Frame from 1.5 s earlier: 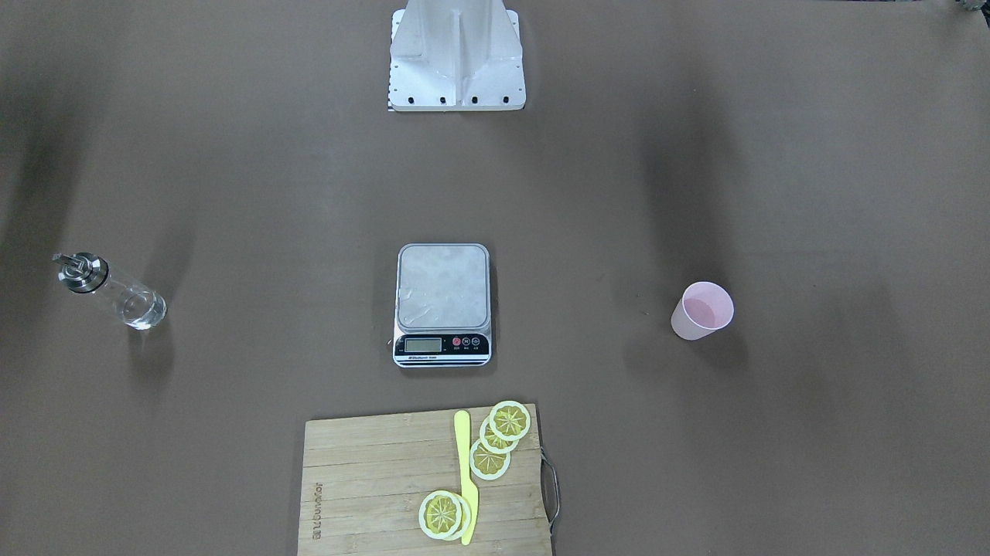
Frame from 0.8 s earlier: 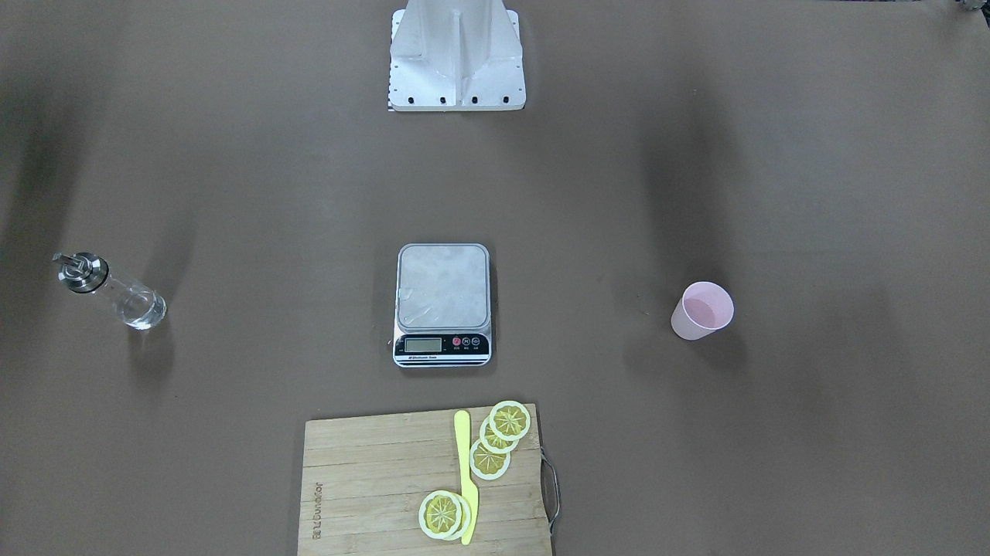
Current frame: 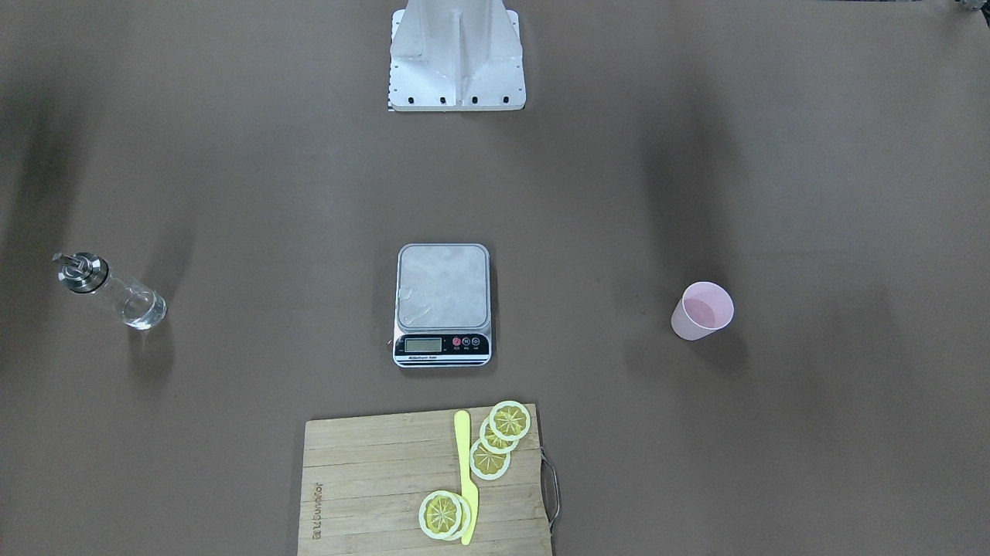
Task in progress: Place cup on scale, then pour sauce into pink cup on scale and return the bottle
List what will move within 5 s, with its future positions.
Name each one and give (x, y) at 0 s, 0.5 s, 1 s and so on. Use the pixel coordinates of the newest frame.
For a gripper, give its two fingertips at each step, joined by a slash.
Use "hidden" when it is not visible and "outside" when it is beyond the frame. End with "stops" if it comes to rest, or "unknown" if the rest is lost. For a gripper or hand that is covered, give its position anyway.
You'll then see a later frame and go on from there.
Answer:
robot's left gripper: outside outside outside outside outside outside (920, 225)/(865, 241) (795, 273)/(743, 290) (767, 293)/(717, 308) (745, 290)/(698, 302) (738, 296)/(701, 305)

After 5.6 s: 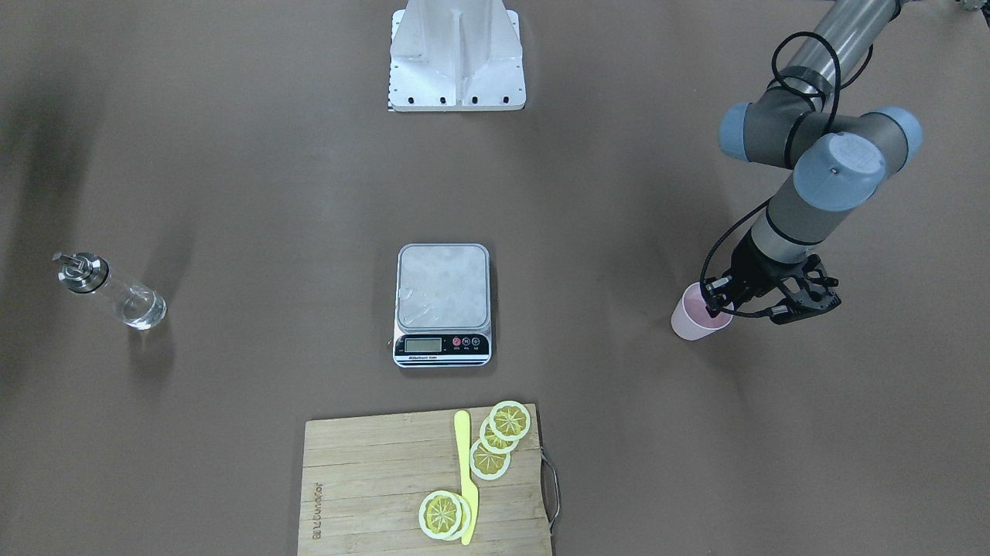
pink plastic cup: (702, 310) (702, 310) (702, 310) (708, 305) (719, 296) (694, 289) (604, 286) (514, 283) (453, 280) (448, 276) (443, 271)
robot's left gripper: (727, 308)/(708, 313) (724, 306)/(705, 310) (725, 304)/(707, 308) (726, 303)/(712, 306) (724, 298)/(722, 298) (734, 277)/(732, 278) (620, 255)/(619, 256) (504, 261)/(503, 262) (468, 261)/(467, 262) (460, 253)/(459, 253) (476, 235)/(443, 255)

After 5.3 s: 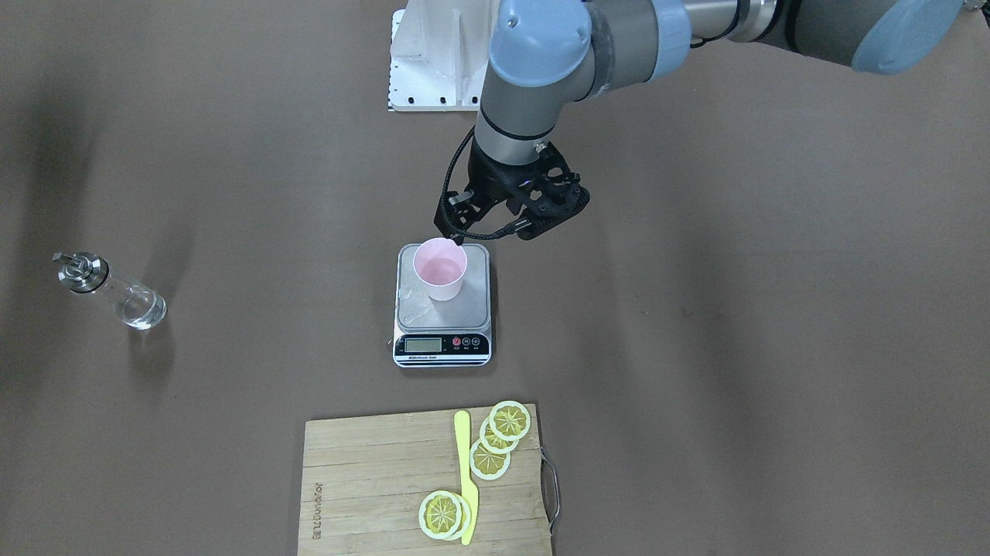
robot's left gripper: (511, 210)/(458, 237) (567, 195)/(514, 218) (582, 198)/(530, 222) (599, 204)/(546, 227) (599, 204)/(547, 227) (602, 206)/(550, 230) stops
robot's right gripper: outside outside (31, 171)/outside (45, 184)/outside (57, 195)/outside (81, 197)/(14, 215) (87, 199)/(20, 220) (93, 224)/(28, 243) (125, 240)/(61, 254) (158, 255)/(100, 270) (152, 261)/(91, 278)

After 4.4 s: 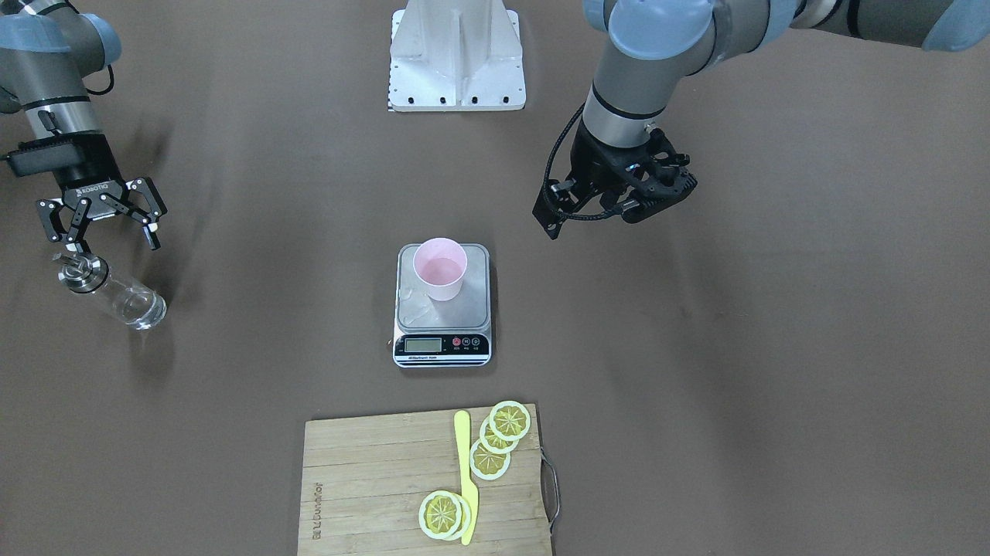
glass bottle with metal spout: (114, 292) (114, 292) (114, 292) (114, 292) (114, 292) (116, 294) (109, 299) (94, 308) (79, 316) (134, 310) (187, 294)
robot's right gripper: (154, 250)/(93, 264) (155, 260)/(95, 277) (141, 267)/(82, 283) (143, 281)/(86, 296) (143, 289)/(82, 305) (147, 296)/(82, 313) (145, 308)/(99, 320) (116, 316)/(67, 330) (103, 326)/(48, 341) (165, 333)/(102, 350) (244, 310)/(189, 319)

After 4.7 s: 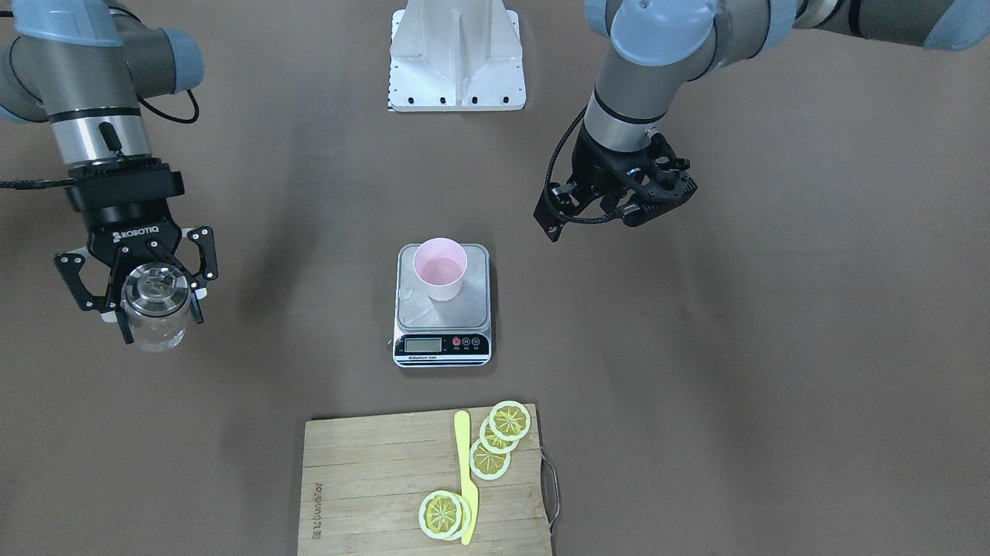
glass bottle with metal spout: (156, 307) (201, 288) (245, 269) (282, 256) (295, 261) (309, 266) (319, 270) stops
robot's left gripper: (604, 211)/(553, 234) (605, 212)/(554, 235) (610, 216)/(560, 239) (617, 219)/(567, 241) (622, 222)/(571, 243) (622, 222)/(571, 243) (634, 225)/(582, 244) (659, 232)/(604, 246) (695, 229)/(639, 240) (701, 230)/(645, 241) (704, 230)/(647, 241)
robot's right gripper: (192, 324)/(131, 341) (261, 304)/(209, 309) (283, 285)/(244, 282) (304, 274)/(275, 267) (315, 287)/(296, 277) (320, 291)/(308, 281) (327, 294)/(320, 284) (326, 295)/(322, 286) (323, 294)/(324, 284) (330, 291)/(334, 280) (338, 292)/(332, 279)

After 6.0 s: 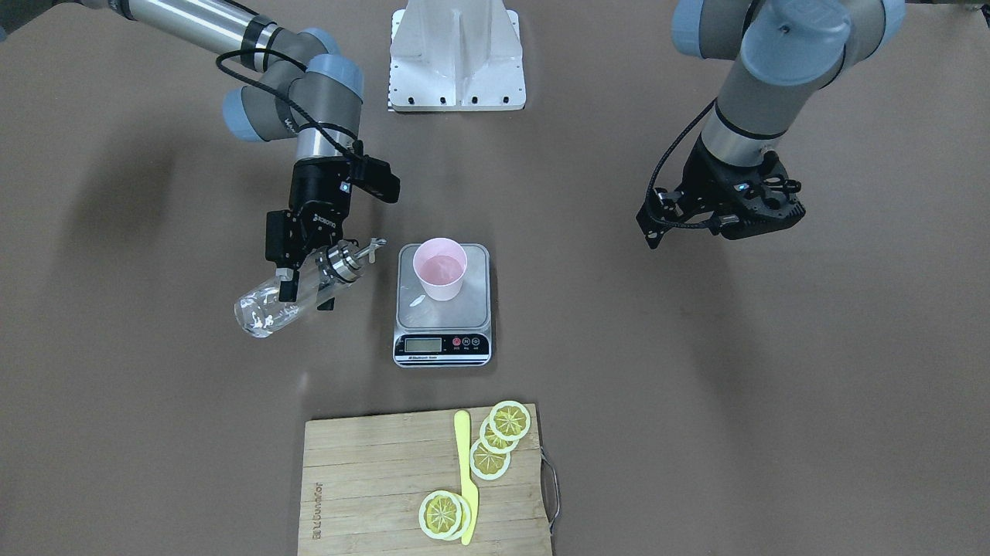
glass bottle with metal spout: (299, 293) (224, 309) (165, 315) (108, 319) (60, 324) (61, 331) (62, 337) stops
robot's left gripper: (709, 232)/(652, 243) (748, 243)/(686, 247) (905, 261)/(832, 258) outside/(971, 249) outside stops
robot's right gripper: (320, 311)/(287, 303) (253, 329)/(205, 327) (187, 338)/(127, 340) (129, 334)/(66, 339) (85, 342)/(27, 349) (78, 353)/(24, 358) (85, 352)/(33, 358) stops

